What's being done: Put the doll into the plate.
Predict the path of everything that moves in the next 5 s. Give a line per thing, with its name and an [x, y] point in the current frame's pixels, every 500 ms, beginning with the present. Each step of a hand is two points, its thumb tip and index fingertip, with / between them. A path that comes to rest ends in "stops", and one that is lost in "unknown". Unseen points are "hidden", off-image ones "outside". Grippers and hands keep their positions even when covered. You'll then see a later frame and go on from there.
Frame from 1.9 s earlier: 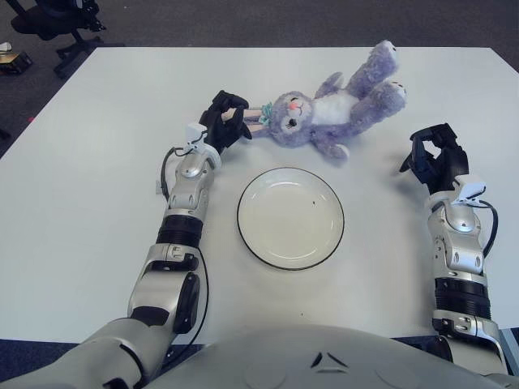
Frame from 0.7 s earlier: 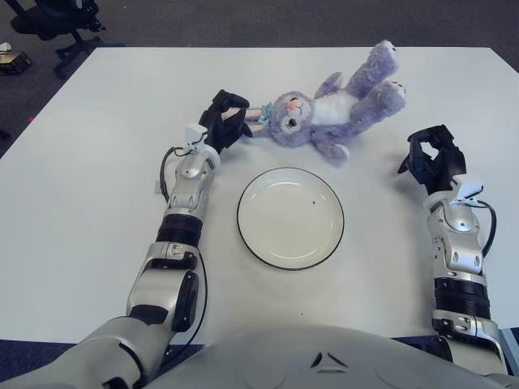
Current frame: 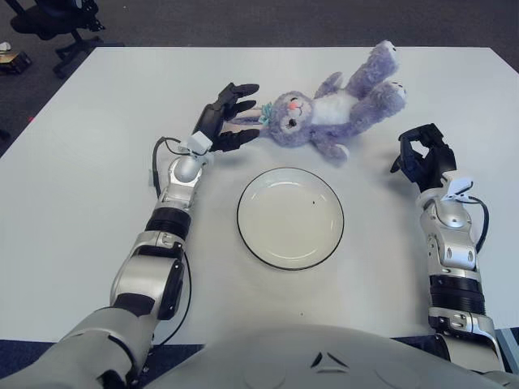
left robot hand: [259, 132]/[259, 87] [270, 127]/[275, 69] [287, 124]/[299, 61] [294, 125]/[315, 63] [293, 130]/[320, 73] [291, 135]/[317, 82] [292, 139]/[315, 89] [295, 140]/[314, 91] [300, 141]/[317, 91] [307, 142]/[319, 94] [310, 144]/[319, 97]

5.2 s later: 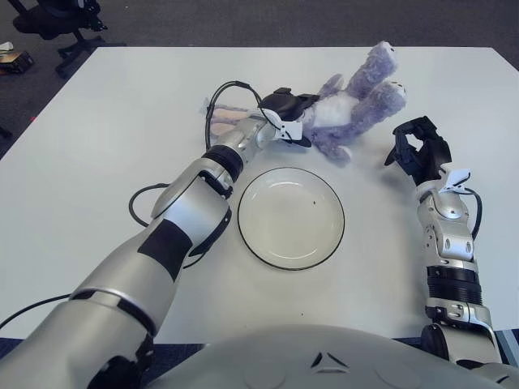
purple plush rabbit doll: [330, 112] [329, 113] [327, 113] [325, 116] [323, 119] [322, 120] [321, 120] [315, 118] [308, 114] [307, 108] [311, 102]
left robot hand: [311, 145]/[319, 98] [310, 147]/[317, 100] [310, 144]/[315, 100] [310, 143]/[314, 101] [308, 142]/[314, 102] [307, 142]/[314, 103] [306, 142]/[313, 103] [300, 139]/[307, 101] [292, 133]/[300, 99] [289, 125]/[297, 92] [289, 119]/[299, 87]

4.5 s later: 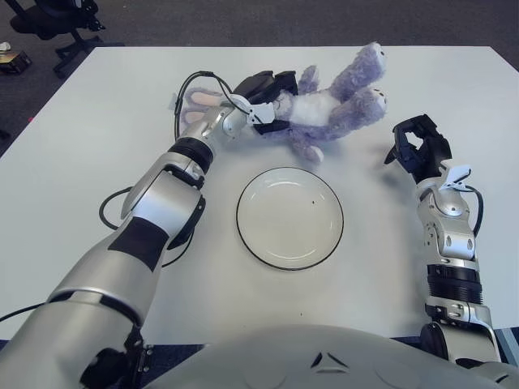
purple plush rabbit doll: [307, 108] [311, 102] [316, 97] [320, 93] [324, 89] [326, 95] [320, 104] [312, 114] [301, 125] [292, 134] [294, 143]
left robot hand: [289, 125]/[297, 92] [289, 119]/[299, 87] [290, 114]/[302, 82] [290, 110]/[304, 77] [289, 109]/[305, 75] [284, 113]/[306, 79] [277, 121]/[302, 87] [268, 129]/[297, 94] [256, 136]/[290, 103] [247, 143]/[285, 110] [245, 150]/[285, 117]

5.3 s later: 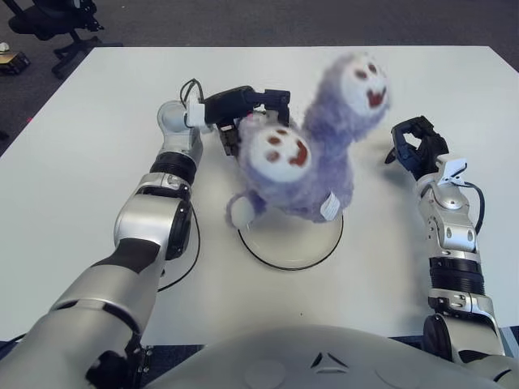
purple plush rabbit doll: [295, 152] [294, 164] [297, 166] [299, 168] [302, 173] [303, 193] [294, 212] [288, 218] [289, 217] [294, 210] [297, 202]
left robot hand: [242, 156]/[285, 126] [247, 160]/[284, 138] [246, 163]/[284, 140] [245, 167]/[284, 143] [243, 169]/[286, 145] [242, 171]/[290, 148] [241, 168]/[296, 147] [237, 164]/[305, 139] [232, 158]/[309, 123] [225, 138]/[297, 87] [215, 112]/[273, 58]

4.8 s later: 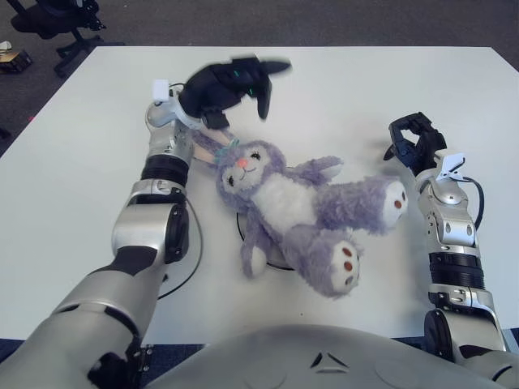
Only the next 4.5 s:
purple plush rabbit doll: [297, 206] [298, 197] [299, 192] [299, 192] [300, 191] [301, 191] [304, 192] [310, 193] [315, 192] [319, 191]
left robot hand: [221, 126]/[290, 65] [206, 91]/[248, 48] [188, 72]/[211, 45] [166, 76]/[182, 63] [146, 79]/[158, 75] [143, 82]/[154, 81] [166, 93]/[176, 91] [185, 102]/[195, 100] [189, 105]/[200, 102] [193, 107]/[204, 105]
right robot hand: [395, 128]/[390, 126] [393, 130]/[388, 128] [388, 130]/[383, 128] [380, 128]/[374, 125] [373, 125]/[368, 123] [371, 124]/[366, 122] [373, 124]/[368, 122] [378, 122]/[374, 119] [384, 116]/[383, 112] [389, 112]/[390, 106]

